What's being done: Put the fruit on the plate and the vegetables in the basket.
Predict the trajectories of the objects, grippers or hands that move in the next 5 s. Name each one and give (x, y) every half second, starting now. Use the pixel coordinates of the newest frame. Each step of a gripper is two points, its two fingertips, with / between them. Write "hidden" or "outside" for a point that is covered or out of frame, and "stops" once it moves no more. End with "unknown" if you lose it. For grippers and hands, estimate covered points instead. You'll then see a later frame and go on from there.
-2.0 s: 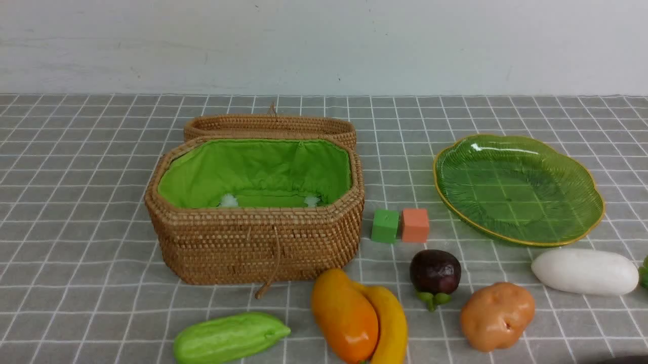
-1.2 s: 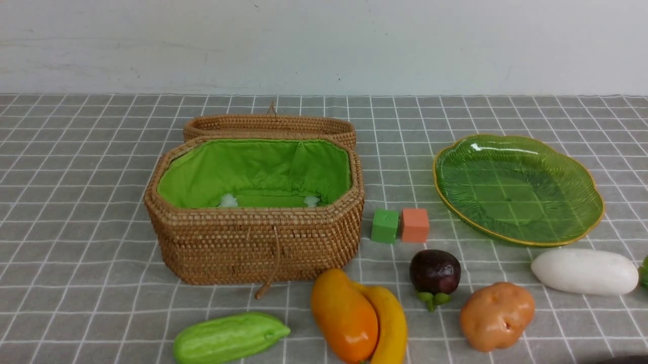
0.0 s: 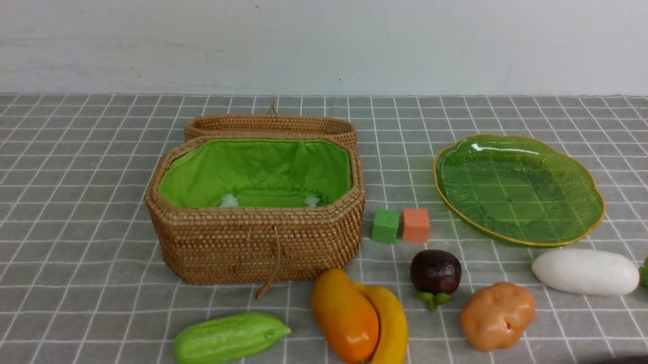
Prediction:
green cucumber: (231, 338) (231, 338) (231, 338) (229, 334) (239, 322) (253, 202) (239, 131) (232, 170) hidden hidden hidden
robot's left gripper: outside (52, 262)/(78, 256) (177, 293)/(213, 318) (208, 324)/(231, 362) (208, 337)/outside (258, 227)/(286, 253) (228, 166)/(254, 176) (213, 180)/(251, 199) (239, 204)/(284, 202) (328, 301)/(380, 293) (323, 319)/(372, 309)

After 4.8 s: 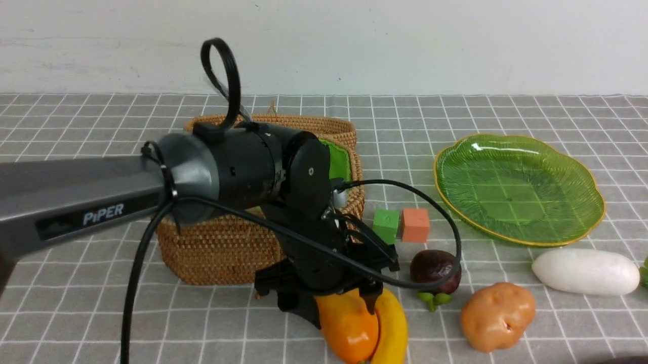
orange mango: (344, 315) (341, 313) (347, 297) (376, 237) (455, 154) (497, 167) (504, 164) (511, 154) (502, 156) (500, 158) (493, 154)
yellow banana: (389, 326) (392, 326) (392, 326) (392, 326) (392, 326) (392, 326) (392, 326) (392, 326) (392, 326) (393, 326) (416, 306)
robot's left gripper: (322, 316)/(371, 308) (318, 325)/(370, 315) (309, 335)/(357, 337) (346, 245)/(398, 250) (470, 124)/(515, 130) (477, 174)/(517, 187) (479, 185)/(523, 198) (508, 140)/(556, 162) (354, 199)/(406, 226) (362, 343)/(412, 363) (373, 362)/outside

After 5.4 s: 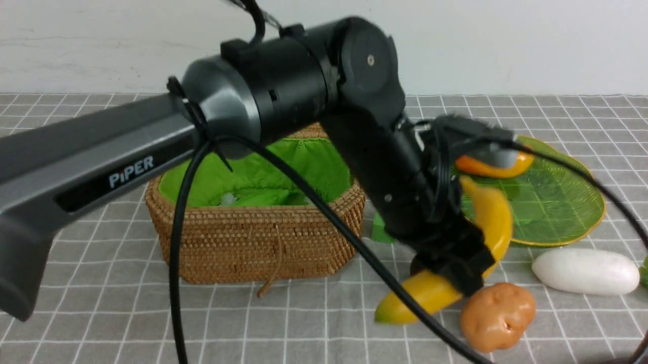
yellow banana: (461, 263) (559, 154) (553, 165) (517, 182) (504, 189) stops
robot's left gripper: (440, 283)/(463, 302) (536, 173)/(544, 199) (526, 175)/(537, 198) (531, 185)/(550, 229) (578, 175)/(578, 175) (311, 61)/(311, 61) outside (13, 358)/(13, 358) (20, 334)/(20, 334) outside outside

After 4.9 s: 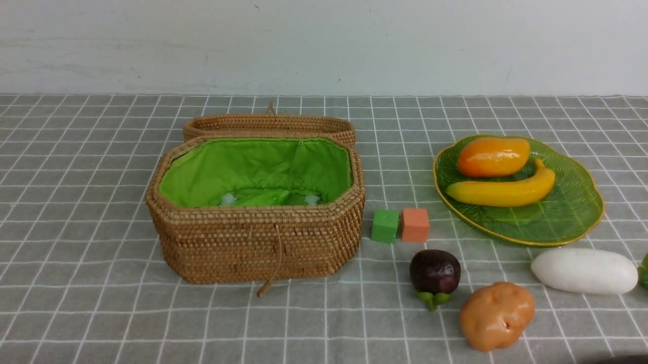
purple eggplant: (624, 362) (624, 362) (624, 362) (624, 362) (624, 362) (624, 362) (628, 346) (634, 326) (573, 218) (356, 114) (270, 169)
robot's right gripper: outside outside outside outside outside outside (619, 336)/outside (606, 361)/outside (558, 189)/(592, 211) (287, 133)/(314, 129) (276, 182)/(302, 163)

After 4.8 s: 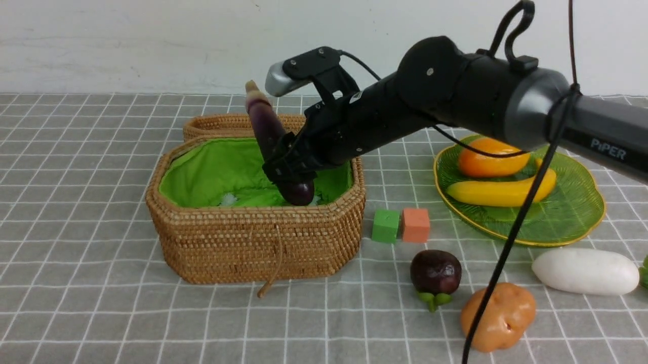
purple eggplant: (278, 148) (259, 193) (248, 202) hidden hidden hidden hidden hidden hidden hidden hidden
white radish: (589, 272) (589, 272) (589, 272) (589, 272) (589, 272) (589, 272) (589, 272) (589, 272) (589, 272) (603, 292) (633, 259)
robot's right gripper: (271, 171)/(292, 157) (277, 169)/(316, 147) (341, 155)/(384, 146) (415, 207)/(466, 195) (498, 185)/(560, 185) (589, 173)/outside (622, 232)/outside (606, 238)/(638, 289) (601, 245)/(619, 294) (591, 273)/(609, 317) (623, 233)/outside

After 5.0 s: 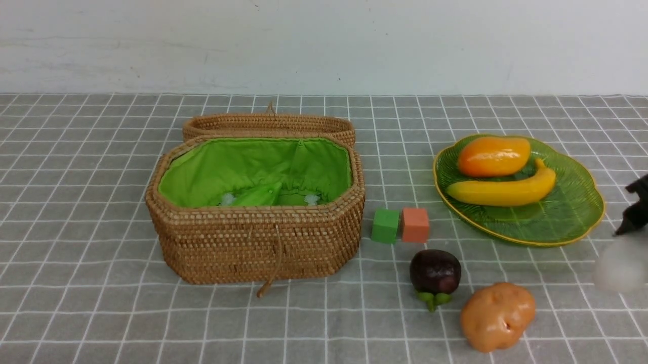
white radish: (633, 259) (435, 132) (307, 107) (286, 168) (277, 193) stops
dark purple mangosteen: (435, 276) (435, 276) (435, 276) (435, 276) (435, 276) (435, 276) (434, 274) (433, 271) (433, 268) (433, 267) (439, 241)
robot's right gripper: (623, 233)/outside (422, 93)/(460, 102) (270, 118)/(302, 115) (278, 149)/(317, 138) (407, 226)/(461, 222) (420, 263)/(467, 261) (420, 271)/(455, 271) (435, 263)/(442, 263) (431, 260)/(455, 257) (413, 262)/(456, 245) (412, 261)/(450, 249)

